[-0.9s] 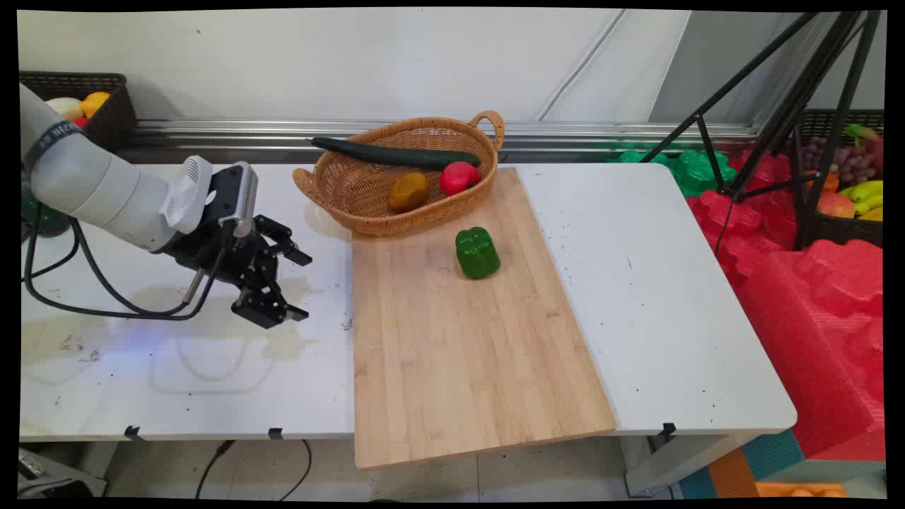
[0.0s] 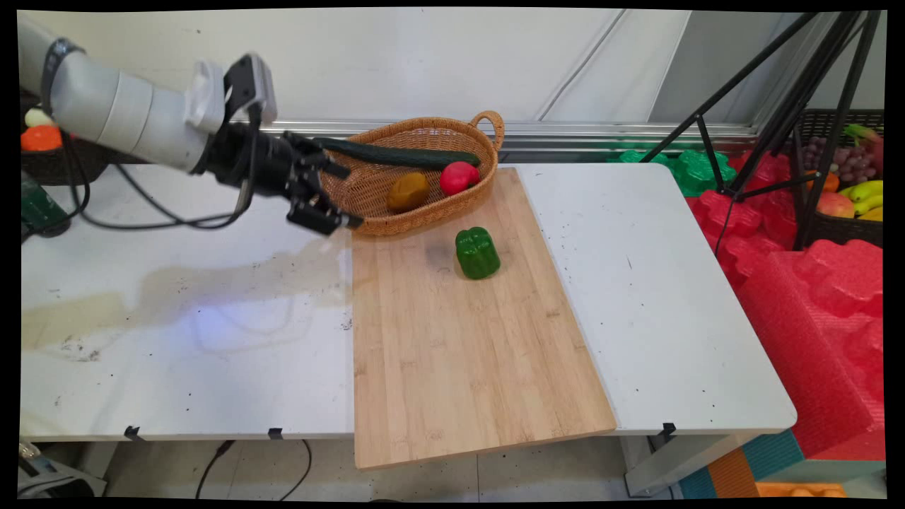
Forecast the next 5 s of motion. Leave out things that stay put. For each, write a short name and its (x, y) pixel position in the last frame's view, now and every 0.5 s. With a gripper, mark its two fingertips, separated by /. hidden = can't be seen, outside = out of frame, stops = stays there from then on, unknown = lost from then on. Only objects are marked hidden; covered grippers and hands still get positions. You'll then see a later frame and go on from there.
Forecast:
brown kiwi fruit: (409, 192) (409, 192) (409, 192) (409, 192) (409, 191) (410, 185) (413, 166) (422, 166) (428, 203) (430, 254) (439, 287)
black robot gripper: (362, 222)/(349, 173) (382, 166)/(361, 126) (404, 160)/(382, 124) (414, 182)/(393, 151) (419, 195)/(400, 168) (421, 194)/(404, 169) (425, 176)/(408, 150) (433, 178)/(417, 149) (437, 218)/(426, 184) (437, 272)/(433, 233) (444, 306)/(443, 268)

